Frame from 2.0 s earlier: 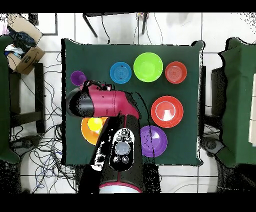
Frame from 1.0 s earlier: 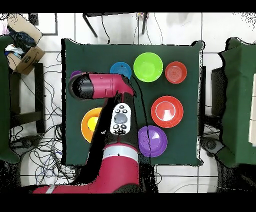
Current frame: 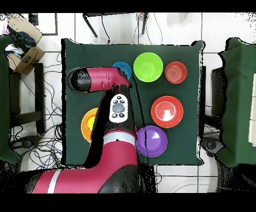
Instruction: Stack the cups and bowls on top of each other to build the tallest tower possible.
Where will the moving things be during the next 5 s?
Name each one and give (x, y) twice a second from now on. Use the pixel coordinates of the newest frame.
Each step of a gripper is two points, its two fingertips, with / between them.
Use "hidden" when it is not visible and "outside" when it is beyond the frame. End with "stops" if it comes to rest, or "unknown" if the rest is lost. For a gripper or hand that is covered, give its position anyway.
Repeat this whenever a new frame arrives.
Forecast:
gripper: (93, 74)/(101, 75) (91, 73)/(99, 74) (86, 70)/(94, 71) (82, 69)/(90, 69) (82, 70)/(90, 71) (81, 75)/(88, 75) (82, 80)/(89, 80) (81, 81)/(89, 81) (82, 83)/(90, 83) (83, 83)/(90, 84) (81, 80)/(81, 80)

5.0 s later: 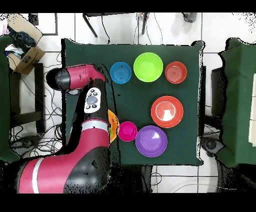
small purple cup: hidden hidden hidden hidden hidden (80, 127) (81, 135) (83, 139) (85, 140) (90, 140) (94, 140)
small yellow cup: hidden hidden hidden hidden hidden (95, 124) (95, 124) (95, 124) (94, 124) (90, 125) (88, 126)
small green cup: (106, 132) hidden hidden hidden hidden hidden (106, 132) (106, 132) (105, 132) (103, 128) (102, 128)
gripper: (84, 83)/(88, 83) (79, 79)/(79, 79) (80, 86)/(80, 86) (82, 100)/(82, 100) (85, 117)/(85, 117) (84, 129)/(84, 129) (84, 136)/(84, 136) (87, 139)/(87, 139) (90, 138)/(90, 138) (94, 139)/(94, 139) (99, 140)/(99, 140)

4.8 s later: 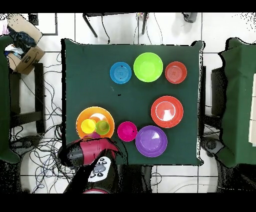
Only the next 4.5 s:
small purple cup: (94, 140) (94, 140) (94, 139) (94, 135) (95, 131) hidden hidden hidden hidden hidden
small yellow cup: (88, 126) (88, 127) (88, 126) (86, 124) (88, 119) (89, 117) (90, 119) (89, 117) stops
small green cup: (102, 128) (102, 128) (102, 128) (103, 125) (104, 120) (104, 118) (104, 119) (103, 117) (101, 115) hidden
gripper: (99, 140)/(99, 140) (99, 140)/(99, 140) (99, 139)/(99, 139) (98, 135)/(98, 135) (100, 130)/(100, 130) (100, 128)/(100, 128) (99, 128)/(101, 128) (96, 125)/(103, 125) (93, 120)/(100, 121) (89, 117)/(97, 118)

